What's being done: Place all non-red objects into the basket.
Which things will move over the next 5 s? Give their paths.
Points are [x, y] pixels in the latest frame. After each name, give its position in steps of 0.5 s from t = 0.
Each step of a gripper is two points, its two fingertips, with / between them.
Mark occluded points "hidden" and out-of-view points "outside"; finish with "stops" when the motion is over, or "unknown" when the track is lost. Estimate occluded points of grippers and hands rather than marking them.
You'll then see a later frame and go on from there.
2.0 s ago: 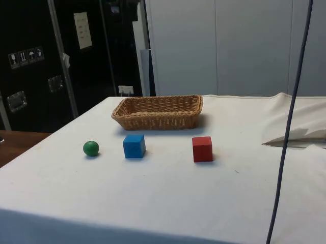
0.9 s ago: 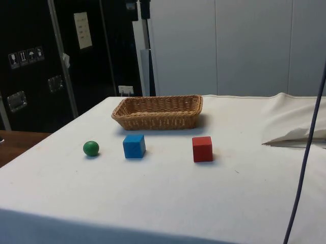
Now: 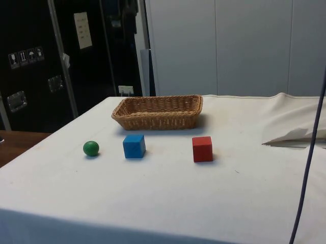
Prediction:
gripper: [119, 37]/[132, 32] [108, 61]/[123, 53] [114, 81]/[126, 72] [119, 99]/[130, 89] [123, 112]/[135, 101] [123, 127]/[134, 115] [123, 137]/[135, 125] [126, 146]/[136, 133] [128, 154]/[138, 141] stops

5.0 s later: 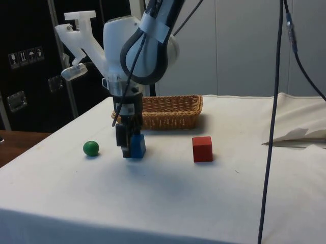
blue cube: [134, 146] [134, 146] [134, 147] [133, 145] [131, 139] [128, 131] [124, 123] [121, 113] [126, 105] [133, 100] [140, 98]
gripper: [127, 156]/[137, 143] [127, 157]/[137, 144] [129, 157]/[136, 146] [128, 154]/[135, 144] [126, 148]/[133, 138] [123, 141]/[130, 130] [118, 132]/[126, 123] [116, 122]/[124, 112] [122, 114]/[129, 105] [128, 109]/[135, 100] [136, 106]/[143, 98]

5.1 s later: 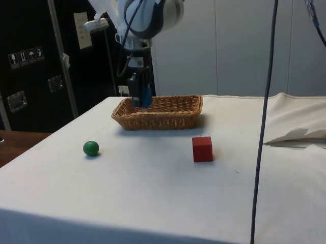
blue cube: [142, 97] [146, 101] [150, 106] [154, 110] stops
gripper: [138, 105]/[145, 97] [141, 109]/[149, 101] [145, 113]/[152, 105] [149, 117]/[156, 109] [148, 118]/[157, 109] [148, 117]/[158, 107] [146, 110]/[156, 101] [143, 101]/[152, 94] [135, 101]/[147, 92] [125, 102]/[139, 93] [115, 105]/[129, 95]

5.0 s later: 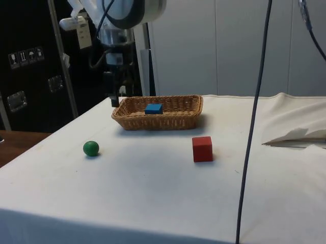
green ball: [91, 148] [91, 148] [91, 148] [91, 148] [91, 148] [91, 148] [91, 148] [92, 148] [93, 148] [91, 141] [93, 129]
gripper: [115, 105]/[129, 95] [97, 111]/[113, 101] [81, 119]/[99, 107] [79, 130]/[97, 117] [78, 140]/[97, 127] [78, 148]/[96, 134] [81, 148]/[98, 135] [83, 150]/[97, 138] [86, 153]/[95, 142] [84, 147]/[93, 137] [86, 135]/[95, 125]

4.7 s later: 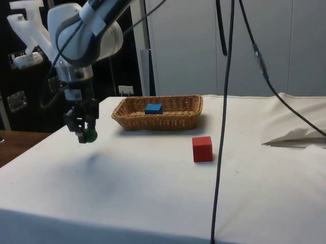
green ball: [90, 135] [95, 123] [102, 114] [113, 110] [119, 107] [124, 103] [127, 101] [130, 103] [132, 104] [130, 113] [129, 118]
gripper: [83, 141]/[92, 131] [88, 129]/[97, 120] [95, 120]/[103, 111] [106, 115]/[114, 107] [114, 111]/[120, 103] [119, 107]/[125, 100] [123, 105]/[128, 98] [126, 107]/[131, 100] [129, 108]/[133, 101] [128, 108]/[133, 100] [128, 102]/[133, 94]

